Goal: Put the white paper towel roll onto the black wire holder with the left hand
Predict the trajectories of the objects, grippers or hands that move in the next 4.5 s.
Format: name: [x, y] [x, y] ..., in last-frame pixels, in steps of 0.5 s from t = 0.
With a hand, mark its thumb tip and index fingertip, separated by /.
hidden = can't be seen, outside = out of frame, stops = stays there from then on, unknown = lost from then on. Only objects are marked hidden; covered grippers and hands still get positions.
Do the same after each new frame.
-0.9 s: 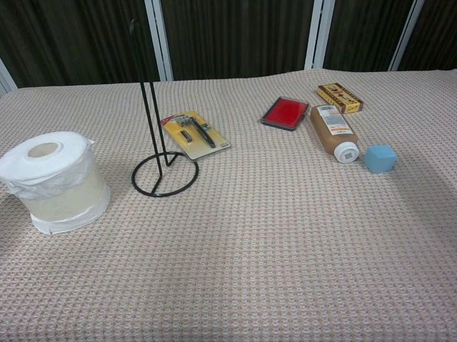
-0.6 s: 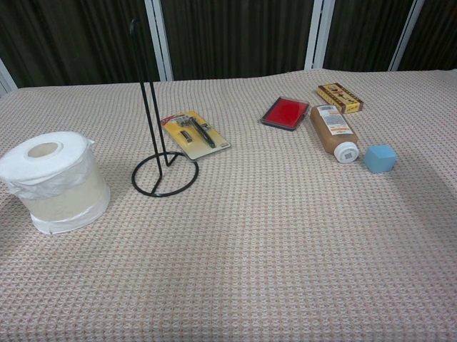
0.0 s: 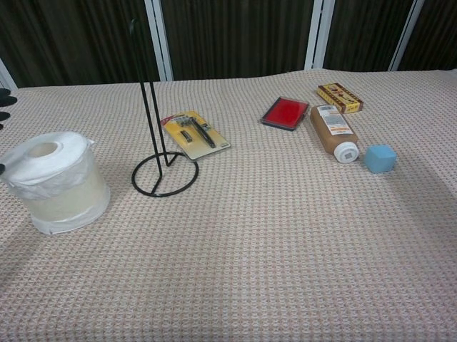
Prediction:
white paper towel roll: [56, 182] [56, 182] [57, 178] [54, 169] [19, 36] hidden [123, 0] [133, 4] [144, 45] [154, 147]
left robot hand: [4, 168]/[10, 92] [43, 182]/[45, 113] [55, 181]/[53, 120] [51, 164]/[55, 120] outside outside outside outside [134, 0]/[130, 0] [129, 2]/[123, 0]

